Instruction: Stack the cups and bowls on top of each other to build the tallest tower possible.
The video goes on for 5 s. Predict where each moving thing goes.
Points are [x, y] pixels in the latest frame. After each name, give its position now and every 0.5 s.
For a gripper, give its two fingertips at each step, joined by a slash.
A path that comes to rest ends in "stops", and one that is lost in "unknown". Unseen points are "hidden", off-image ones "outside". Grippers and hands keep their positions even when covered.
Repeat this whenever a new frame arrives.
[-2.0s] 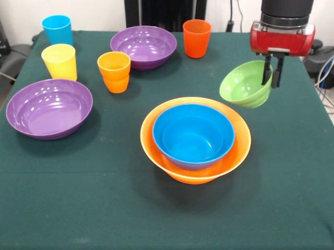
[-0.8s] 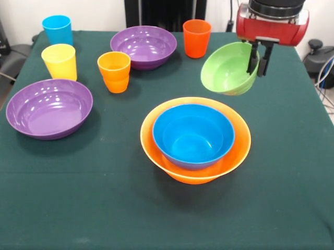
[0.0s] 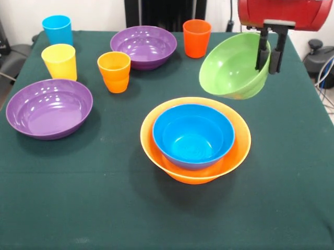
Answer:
green bowl: [235, 66] [221, 86] [202, 108] [191, 132] [195, 136] [197, 138] [200, 137] [203, 139] stops
large blue bowl: [194, 136] [194, 136] [194, 136] [194, 136] [194, 136] [195, 138] [197, 139] [200, 140] stops
gripper: [271, 73]/[271, 73] [254, 95]/[254, 95] [227, 119]/[227, 119] [215, 140]/[215, 140] [219, 145]/[219, 145] [219, 146]/[219, 146] [227, 147]/[226, 147] [244, 150]/[222, 146] [246, 148]/[223, 145] [259, 111]/[232, 109] [273, 65]/[241, 64]

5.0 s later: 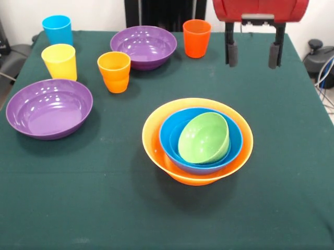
gripper: [273, 66]/[241, 65] [266, 64]/[233, 63] [247, 76]/[215, 73] [176, 101]/[148, 96] [120, 130]/[94, 125] [126, 153]/[102, 149] [151, 167]/[129, 163] [163, 178]/[141, 175] [169, 186]/[147, 183] [170, 183]/[146, 181] [162, 182]/[138, 179]

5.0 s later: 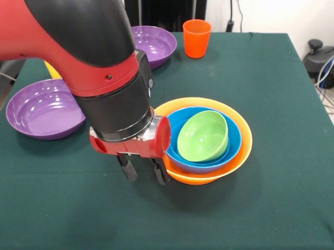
green bowl: [202, 136] [202, 136] [202, 136] [202, 136] [209, 130] [220, 119] [202, 141] [199, 141] stops
large blue bowl: [200, 140] [200, 140] [200, 140] [200, 140] [207, 134] [217, 124] [198, 142] stops
large orange bowl: [197, 141] [197, 141] [197, 141] [197, 141] [205, 136] [214, 128] [200, 140] stops
gripper: [162, 182]/[138, 179] [145, 191]/[122, 187] [130, 196]/[111, 192] [133, 195]/[115, 191] [169, 168]/[148, 167] [189, 123]/[166, 124] [178, 109]/[155, 109] [171, 109]/[148, 109] [156, 105]/[133, 103] [135, 103]/[113, 99] [97, 107]/[75, 103]

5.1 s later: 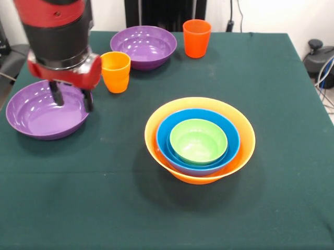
shallow purple bowl: [50, 109] [50, 109] [50, 109] [50, 109] [48, 108] [47, 108] [45, 110] [36, 114] [38, 119] [77, 123] [120, 125]
gripper: [91, 110]/[69, 104] [77, 119]/[57, 114] [79, 127]/[60, 122] [81, 128]/[62, 123] [79, 130]/[61, 125] [84, 136]/[66, 131] [85, 136]/[70, 132] [71, 132]/[67, 131] [73, 131]/[71, 131] [114, 126]/[114, 126] [165, 129]/[165, 129]

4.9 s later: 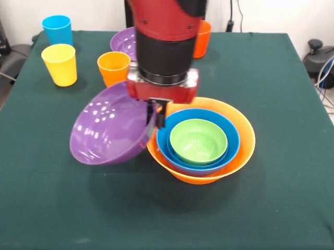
shallow purple bowl: [113, 122] [136, 131] [143, 131] [164, 125] [204, 116] [223, 128] [219, 132] [211, 132] [206, 134] [198, 140] [194, 129]
gripper: [152, 126]/[152, 126] [181, 134]/[181, 134] [189, 135]/[189, 135] [207, 131]/[207, 131] [244, 125]/[244, 125] [268, 139]/[268, 139] [263, 146]/[263, 146] [255, 148]/[255, 148] [248, 152]/[248, 152] [239, 155]/[239, 155] [235, 169]/[211, 163]

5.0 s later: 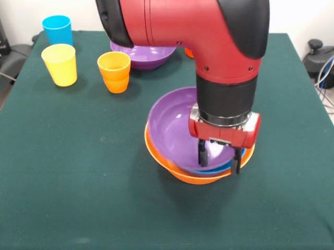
large blue bowl: [204, 143] [201, 144] [201, 144] [197, 142] stops
shallow purple bowl: [194, 129] [195, 136] [197, 134] [190, 129] stops
gripper: [233, 171]/[210, 165] [235, 180]/[211, 175] [236, 179]/[212, 174] [240, 164]/[216, 158] [248, 127]/[223, 122] [250, 104]/[223, 99] [195, 105]/[168, 98] [119, 121]/[94, 112] [102, 135]/[76, 127] [105, 137]/[80, 130] [88, 128]/[64, 121]

